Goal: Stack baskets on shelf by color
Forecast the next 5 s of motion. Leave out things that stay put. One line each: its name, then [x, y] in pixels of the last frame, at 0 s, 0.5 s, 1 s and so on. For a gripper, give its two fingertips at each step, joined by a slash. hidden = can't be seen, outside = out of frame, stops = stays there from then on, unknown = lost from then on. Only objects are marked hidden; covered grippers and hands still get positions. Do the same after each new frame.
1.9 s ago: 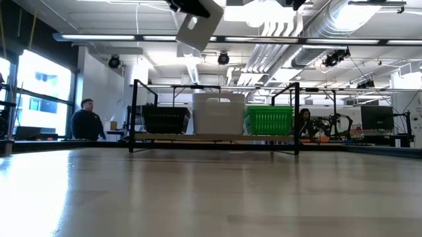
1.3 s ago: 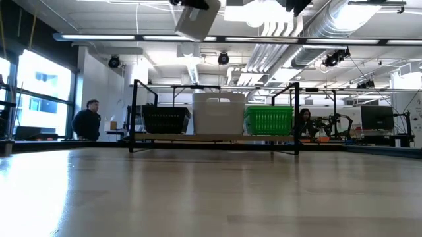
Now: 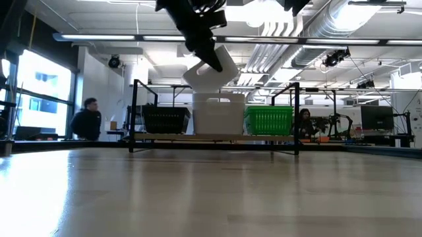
white plastic basket with handle slots: [210, 71] [210, 75] [210, 80] [212, 86] [213, 90] stops
robot's left gripper: [220, 70]/[220, 70] [217, 79]/[217, 79] [217, 79]/[217, 79] [220, 76]/[220, 77] [221, 63]/[221, 64] [212, 37]/[212, 38] [187, 23]/[187, 21] [170, 34]/[172, 31] [155, 50]/[157, 48] [152, 58]/[153, 57] [156, 56]/[157, 54]
robot's right gripper: [287, 12]/[292, 15] [287, 12]/[292, 15] [287, 12]/[292, 15] [287, 12]/[292, 15] [287, 12]/[293, 15] [270, 19]/[275, 22] [245, 20]/[252, 25] [232, 16]/[239, 23] [224, 45]/[232, 52] [224, 71]/[234, 76] [229, 85]/[239, 89]

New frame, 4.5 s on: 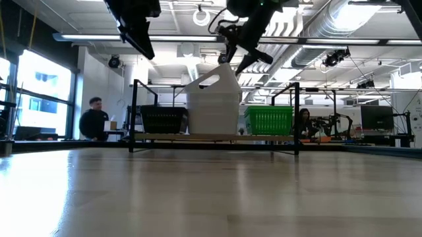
white plastic basket with handle slots: [213, 90] [216, 89] [218, 86] [219, 81] [219, 78] [220, 84] [220, 91] [221, 100] [221, 105] stops
robot's left gripper: [152, 58]/[153, 57] [156, 56]/[157, 54] [156, 56]/[157, 54] [156, 56]/[157, 54] [156, 56]/[157, 54] [156, 56]/[157, 54] [156, 56]/[157, 54] [156, 56]/[157, 54] [148, 44]/[149, 41] [127, 40]/[128, 34] [117, 52]/[118, 46]
robot's right gripper: [224, 70]/[234, 75] [229, 85]/[239, 89] [236, 88]/[238, 89] [236, 88]/[237, 88] [237, 86]/[237, 86] [239, 90]/[239, 90] [240, 92]/[240, 92] [237, 91]/[243, 93] [236, 76]/[242, 77] [236, 69]/[242, 70] [240, 57]/[246, 58]

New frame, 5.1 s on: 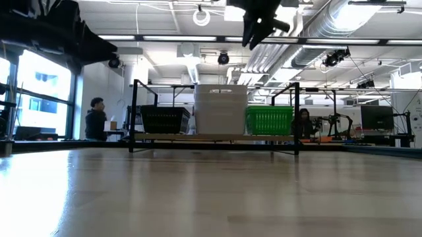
robot's left gripper: [117, 56]/[118, 50] [120, 71]/[121, 65] [118, 83]/[120, 79] stops
robot's right gripper: [243, 48]/[248, 50] [271, 15]/[275, 18] outside [322, 11]/[324, 16] [330, 20]/[328, 27] [342, 36]/[337, 44] [343, 64]/[338, 72] stops

